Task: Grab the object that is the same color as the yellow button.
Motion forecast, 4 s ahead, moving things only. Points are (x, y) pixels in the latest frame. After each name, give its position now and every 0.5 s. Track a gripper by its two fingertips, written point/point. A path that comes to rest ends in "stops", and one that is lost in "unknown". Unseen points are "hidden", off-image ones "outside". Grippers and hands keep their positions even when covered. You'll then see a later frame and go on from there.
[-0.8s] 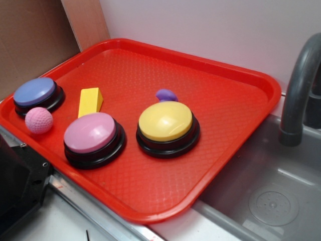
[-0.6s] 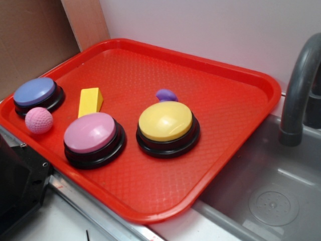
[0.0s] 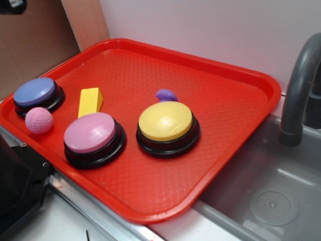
yellow wedge block: (90, 103) (90, 103) (90, 103) (90, 103) (90, 103) (90, 103) (93, 97) (96, 90) (99, 82)
robot's right gripper: outside/(22, 10) (41, 30)/(82, 32) (67, 44)/(109, 43) (57, 62)/(97, 58) (53, 79)/(92, 76) (76, 88)/(112, 87) (85, 102)/(118, 101) (90, 105)/(123, 105) (97, 98)/(123, 101)

